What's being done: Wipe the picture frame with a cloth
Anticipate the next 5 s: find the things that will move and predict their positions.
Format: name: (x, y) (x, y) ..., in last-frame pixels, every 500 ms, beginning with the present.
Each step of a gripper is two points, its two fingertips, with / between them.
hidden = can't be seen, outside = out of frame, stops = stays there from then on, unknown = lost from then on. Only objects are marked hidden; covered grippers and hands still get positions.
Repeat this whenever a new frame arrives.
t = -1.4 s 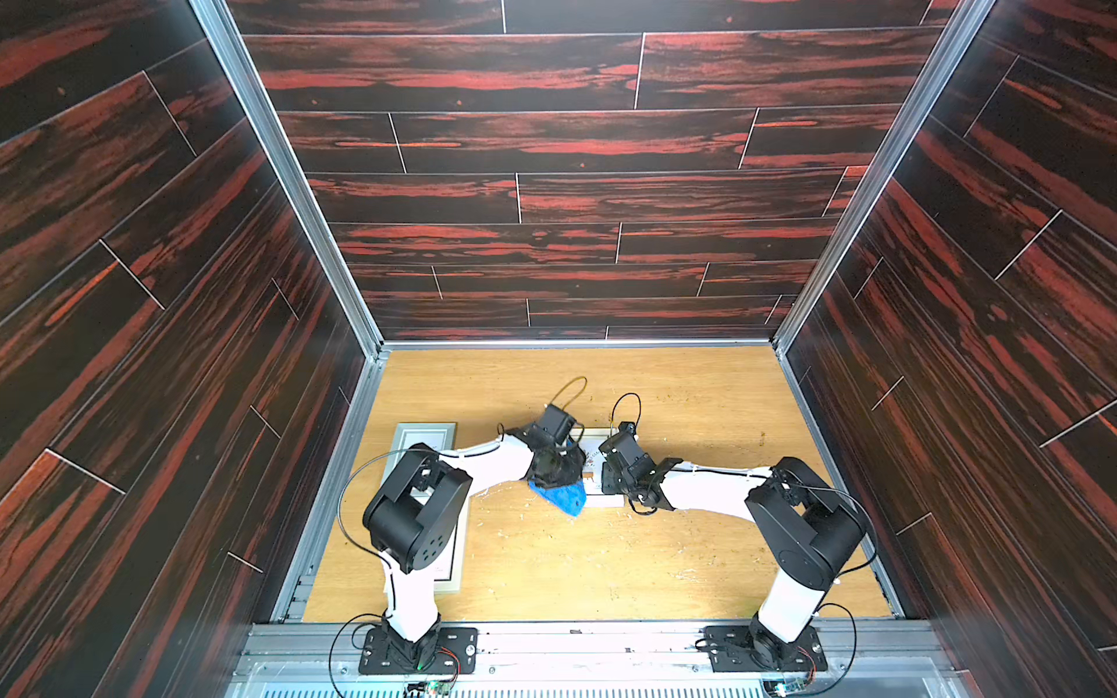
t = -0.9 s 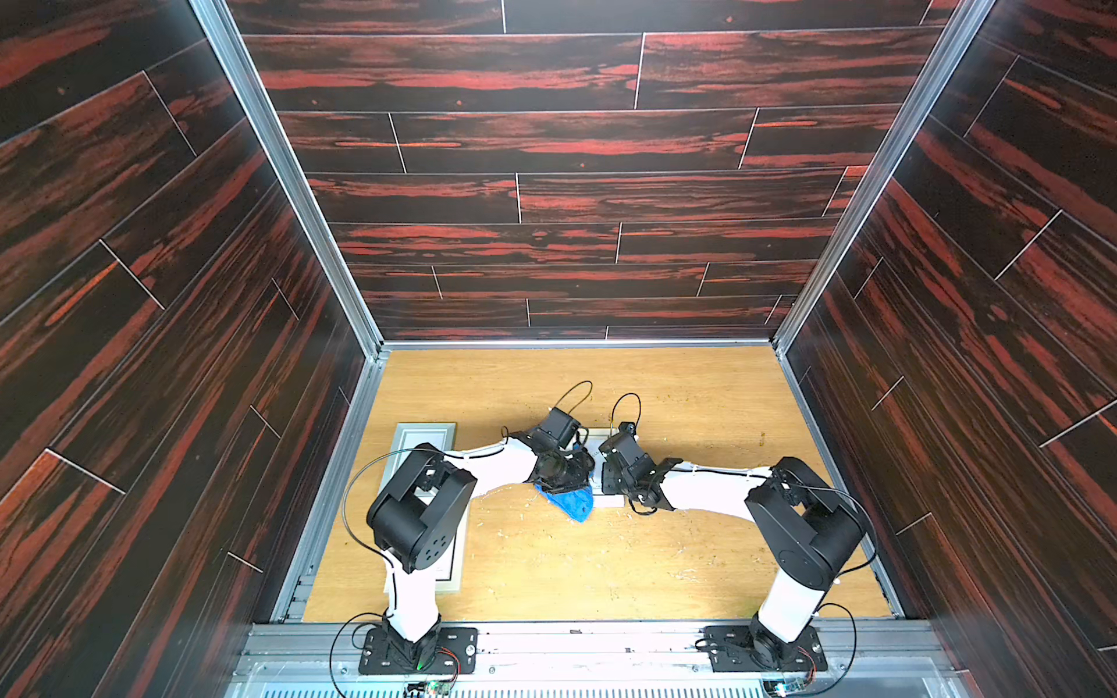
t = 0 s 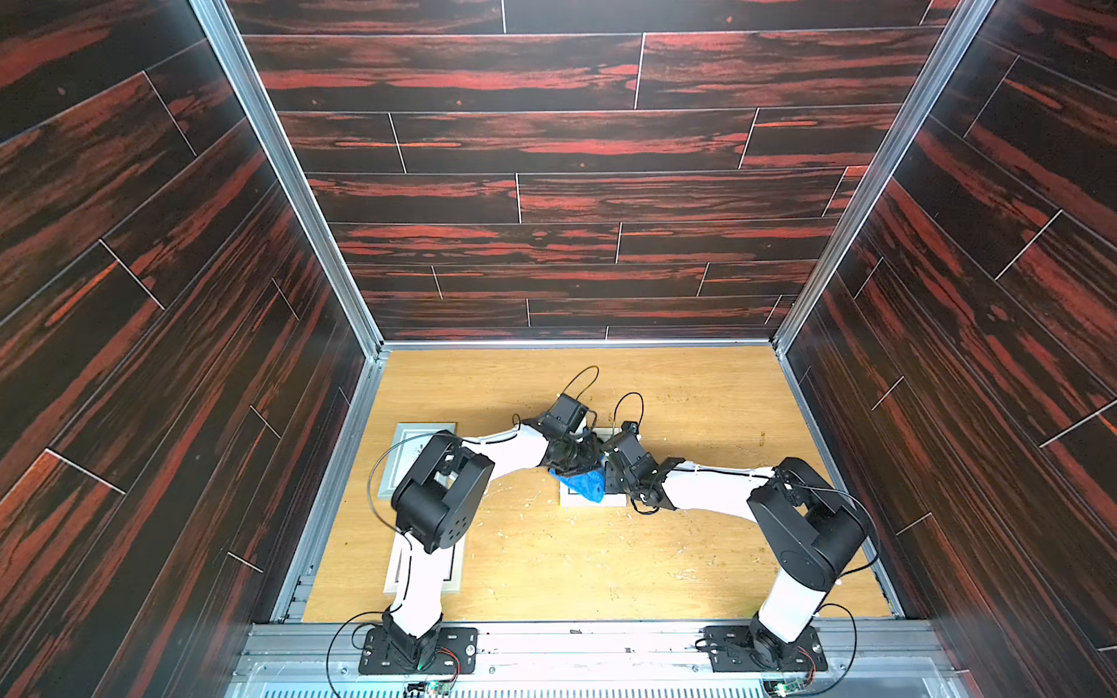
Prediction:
blue cloth: (581, 480) (568, 483) (556, 485) (548, 481) (550, 470) (556, 463) (566, 452) (576, 444) (580, 438) (580, 437) (595, 434)
white picture frame: (593, 468) (597, 464) (601, 461) (622, 447) (654, 427) (667, 420) stops
robot's left gripper: (597, 465)/(599, 465) (587, 438)/(590, 437) (594, 462)/(597, 462) (555, 478)/(558, 477) (560, 456)/(563, 455) (559, 454)/(562, 454) (570, 445)/(572, 445) (582, 434)/(583, 434) (589, 432)/(590, 432) (590, 434)/(592, 434) (520, 424)/(548, 419)
robot's right gripper: (612, 473)/(622, 473) (613, 473)/(622, 473) (614, 473)/(623, 473) (636, 459)/(646, 460) (683, 428)/(692, 431) (679, 432)/(703, 440) (621, 443)/(643, 444) (595, 466)/(602, 457) (583, 458)/(589, 448) (580, 452)/(581, 452) (597, 446)/(599, 445)

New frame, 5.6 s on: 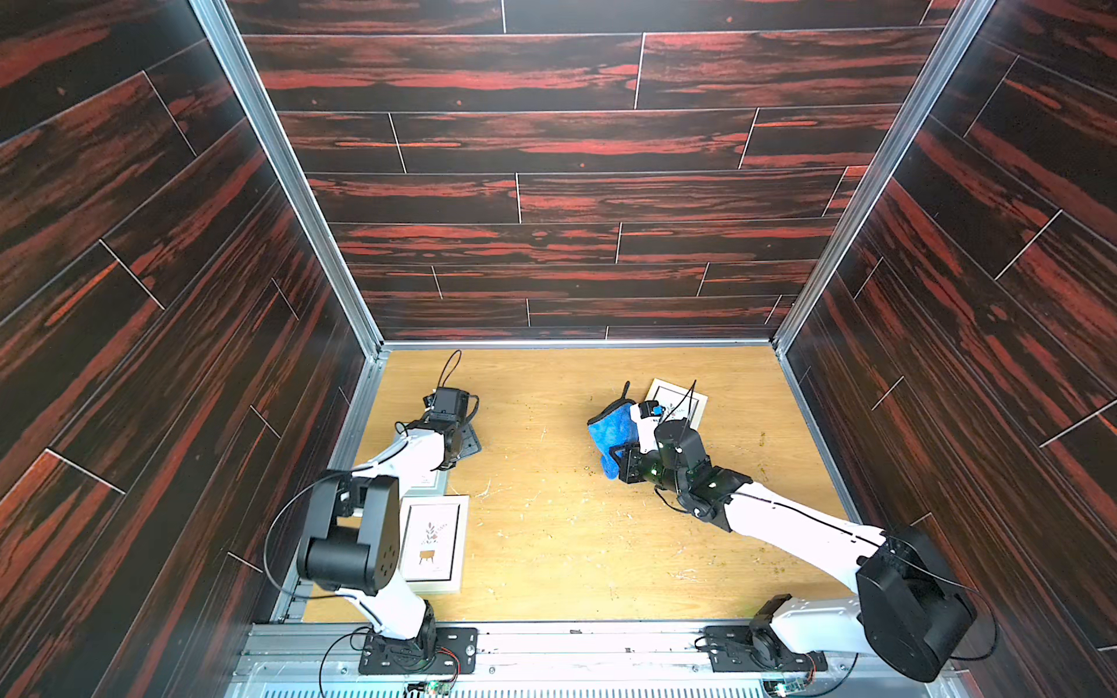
blue cloth: (611, 435) (616, 436) (620, 436) (597, 438) (575, 440) (559, 446) (551, 458) (562, 459) (571, 455) (579, 439) (582, 437)
light blue picture frame: (417, 459) (421, 457) (450, 454) (478, 458) (507, 462) (531, 464) (551, 464) (568, 461) stops
robot's left gripper: (440, 454)/(468, 443) (440, 460)/(462, 450) (473, 449)/(489, 442) (541, 465)/(560, 459) (476, 461)/(502, 450) (486, 477)/(506, 470) (518, 480)/(531, 477) (531, 477)/(543, 475) (536, 477)/(547, 476) (536, 483)/(546, 482) (538, 488)/(548, 487)
robot's right gripper: (609, 450)/(612, 450) (614, 452)/(617, 452) (618, 451)/(620, 451) (623, 450)/(625, 449) (591, 457)/(594, 456) (554, 463)/(556, 462) (550, 474)/(553, 473) (573, 454)/(575, 453) (585, 438)/(587, 437) (585, 468)/(588, 468) (590, 461)/(592, 460)

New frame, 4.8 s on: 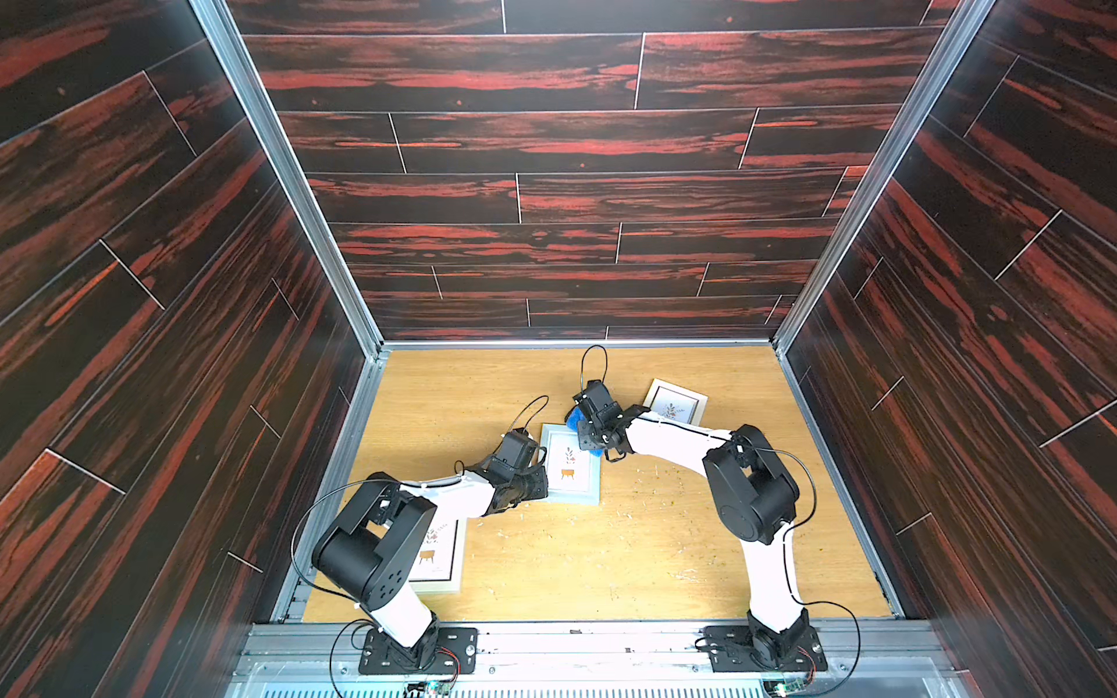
blue cloth: (585, 429) (578, 448) (571, 466) (572, 461) (562, 444) (558, 427) (565, 425) (554, 430) (556, 434) (560, 451) (558, 441)
robot's right gripper: (591, 434)/(594, 434) (587, 457)/(590, 457) (582, 477)/(584, 476) (583, 456)/(585, 456) (580, 433)/(582, 433) (578, 434)/(580, 434) (559, 434)/(562, 434) (556, 436)/(559, 435) (564, 439)/(566, 438) (566, 465)/(568, 465) (557, 467)/(560, 466)

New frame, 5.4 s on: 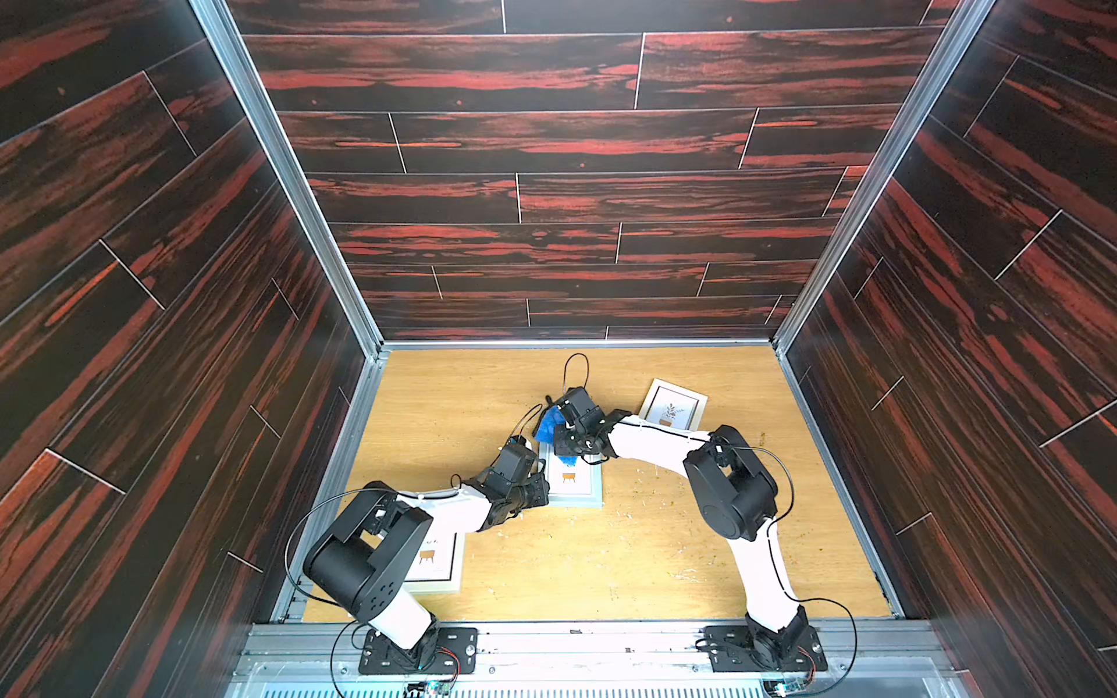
blue cloth: (557, 435) (558, 440) (560, 450) (561, 460) (561, 468) (561, 473) (576, 473) (578, 454) (578, 438) (581, 448) (550, 431)
robot's right gripper: (560, 444)/(562, 444) (562, 451)/(564, 450) (566, 476)/(568, 475) (572, 479)/(575, 479) (574, 484)/(577, 484) (580, 488)/(582, 488) (584, 488)/(587, 487) (587, 467)/(590, 467) (586, 450)/(589, 450) (586, 458)/(589, 458) (555, 438)/(558, 438)

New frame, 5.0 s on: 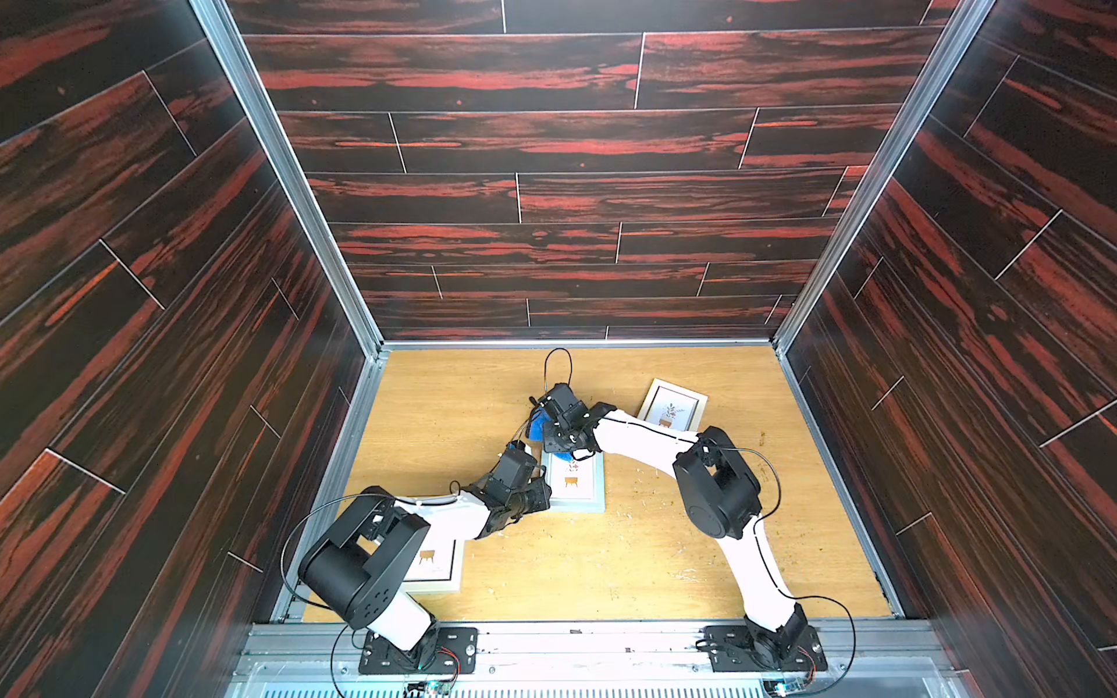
blue cloth: (550, 431) (550, 432) (575, 462) (577, 465) (577, 469) (578, 473) (573, 475) stops
robot's right gripper: (555, 438)/(558, 438) (556, 437)/(558, 437) (592, 461)/(595, 461) (581, 471)/(584, 471) (574, 493)/(576, 493) stops

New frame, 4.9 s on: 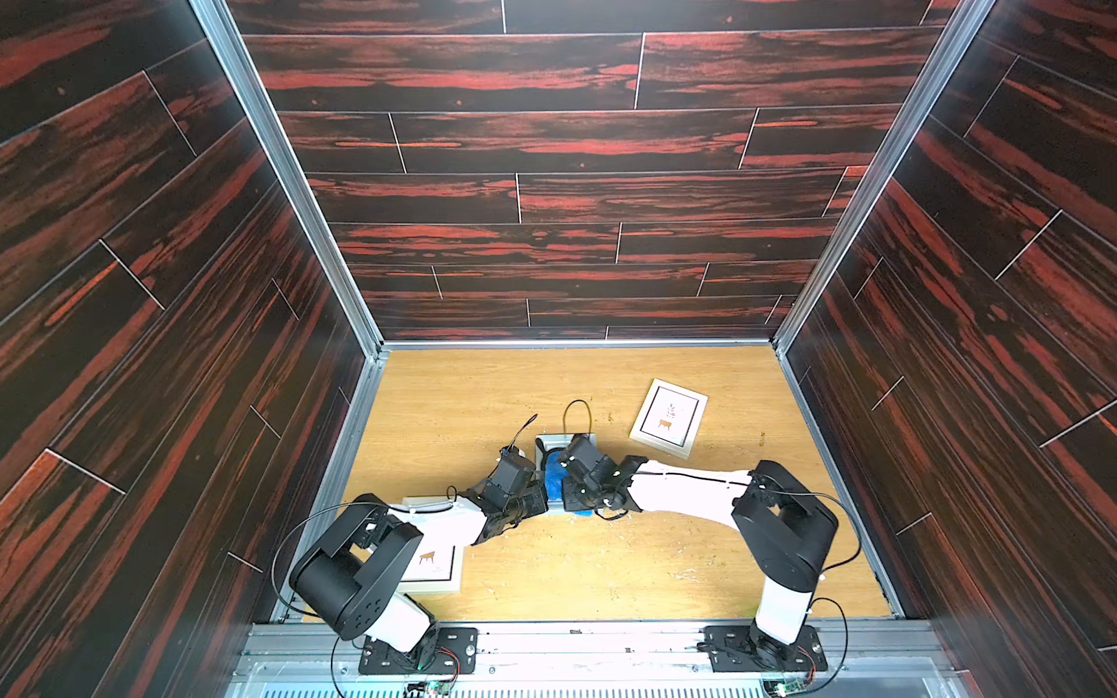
blue cloth: (564, 480) (578, 477) (581, 475) (582, 472) (579, 468) (557, 462) (571, 443) (584, 448) (574, 453) (562, 456) (558, 459)
robot's left gripper: (536, 499)/(546, 496) (536, 499)/(546, 496) (535, 499)/(545, 496) (535, 499)/(545, 496) (535, 500)/(545, 496) (535, 499)/(545, 495) (534, 499)/(547, 494) (532, 479)/(554, 472) (536, 465)/(559, 460) (551, 459)/(568, 455) (548, 457)/(550, 456)
robot's right gripper: (570, 495)/(573, 495) (569, 496)/(572, 496) (562, 496)/(565, 495) (573, 495)/(576, 495) (589, 484)/(592, 483) (557, 467)/(559, 467) (576, 455)/(578, 455) (591, 466)/(594, 465) (575, 472)/(577, 472) (561, 471)/(562, 471) (561, 474)/(574, 472)

